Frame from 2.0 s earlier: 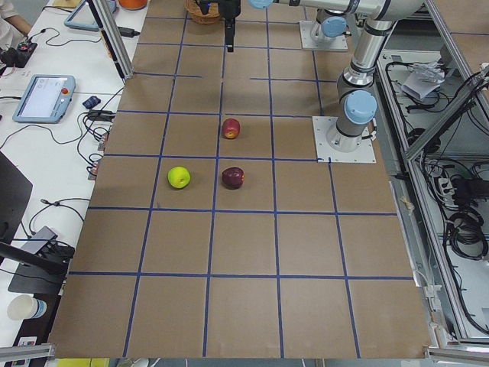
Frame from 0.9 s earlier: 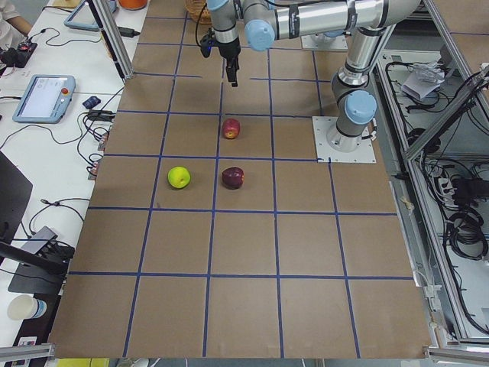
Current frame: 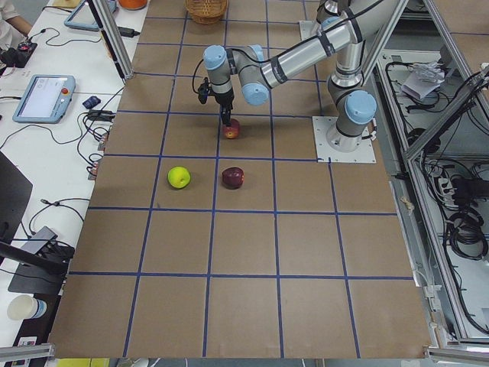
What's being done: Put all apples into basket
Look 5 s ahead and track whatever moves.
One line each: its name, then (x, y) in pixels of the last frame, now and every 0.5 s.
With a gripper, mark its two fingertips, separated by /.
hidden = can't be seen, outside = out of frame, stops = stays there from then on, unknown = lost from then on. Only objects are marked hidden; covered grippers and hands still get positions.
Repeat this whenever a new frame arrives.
red-yellow apple: (231, 128) (231, 120) (231, 113) (232, 102) (234, 87) (237, 72) (238, 62) stops
robot's left gripper: (229, 126)/(231, 111) (230, 133)/(231, 118) (230, 134)/(231, 123) (231, 96)/(231, 86) (239, 64)/(239, 55) (239, 65)/(239, 55) (234, 62)/(235, 48) (224, 74)/(227, 60) (216, 113)/(220, 98) (219, 161)/(224, 143) (225, 184)/(230, 164)
robot's right gripper: outside outside outside outside outside outside outside (226, 3)/outside (224, 34)/(225, 23) (228, 51)/(229, 41) (231, 61)/(232, 51)

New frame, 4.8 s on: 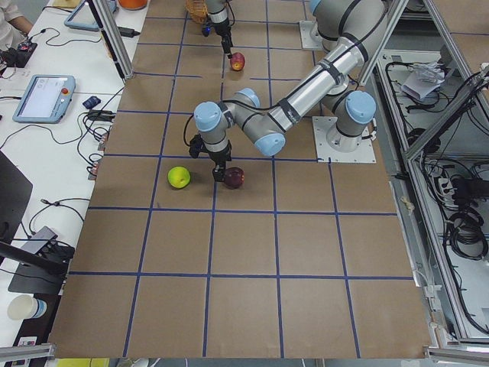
red-yellow apple: (238, 62) (238, 62) (233, 57) (227, 49) hidden hidden hidden (214, 3) stops
dark red apple: (233, 177) (233, 177) (233, 177) (234, 176) (232, 158) (227, 122) (223, 87) (229, 70) (233, 69) (234, 73) hidden
robot's left gripper: (223, 180)/(229, 161) (226, 187)/(231, 167) (229, 189)/(233, 169) (235, 188)/(237, 169) (232, 178)/(234, 161) (219, 136)/(222, 121) (223, 97)/(223, 83) (232, 77)/(230, 64) (237, 77)/(234, 64) (226, 78)/(225, 63) (205, 117)/(208, 101)
robot's right gripper: (230, 59)/(231, 48) (232, 64)/(233, 53) (236, 67)/(237, 56) (231, 63)/(233, 55) (212, 36)/(215, 28) outside outside (209, 6)/outside (210, 6)/outside outside (208, 20)/(211, 11)

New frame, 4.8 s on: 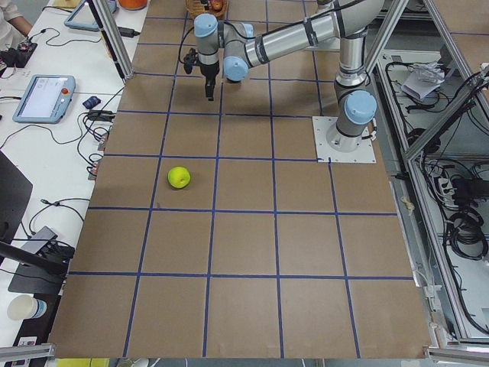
dark red apple: hidden hidden hidden (234, 73) (230, 71) (225, 69) (214, 42) (203, 11) hidden hidden hidden
green apple: (179, 177) (179, 177) (179, 177) (179, 177) (180, 176) (181, 175) (190, 151) (203, 118) (212, 96) (222, 74) (226, 66)
robot's left gripper: (212, 100)/(214, 86) (186, 141)/(195, 125) (161, 162)/(176, 148) (163, 176)/(178, 161) (171, 181)/(185, 166) (174, 186)/(187, 170) (183, 165)/(193, 149) (204, 123)/(210, 108) (216, 87)/(217, 74) (224, 73)/(223, 61) (228, 75)/(227, 63)
robot's right gripper: (208, 11)/(210, 1) (215, 42)/(217, 33) (224, 67)/(225, 56) (235, 75)/(236, 64) (238, 81)/(239, 70) (230, 79)/(232, 70) (214, 54)/(218, 46) (204, 8)/(206, 0) outside outside outside

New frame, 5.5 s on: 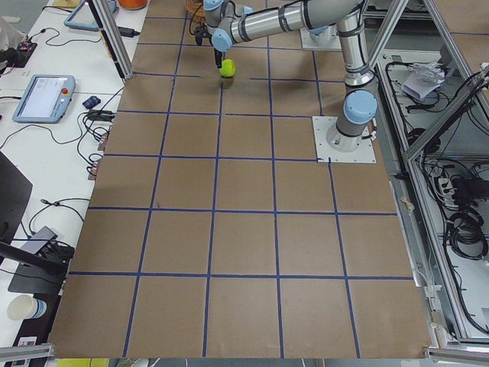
robot's left gripper: (219, 68)/(219, 55) (211, 74)/(213, 60) (212, 68)/(215, 53) (213, 60)/(216, 45) stops
robot's right gripper: outside outside (203, 23)/(211, 14) (210, 50)/(219, 41) (219, 66)/(227, 56) (222, 69)/(230, 59) (225, 74)/(233, 63) (220, 75)/(228, 65) (205, 44)/(214, 35) (201, 3)/outside outside

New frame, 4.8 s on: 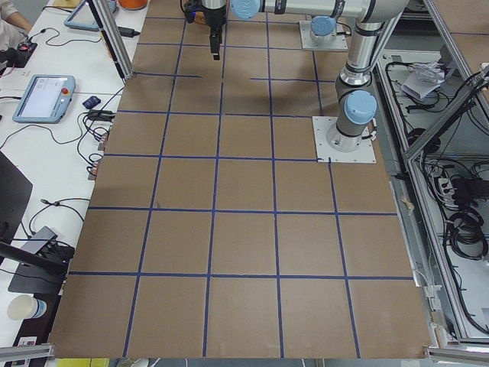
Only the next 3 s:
robot's right gripper: outside (208, 2)/outside (209, 3)/outside outside outside outside outside

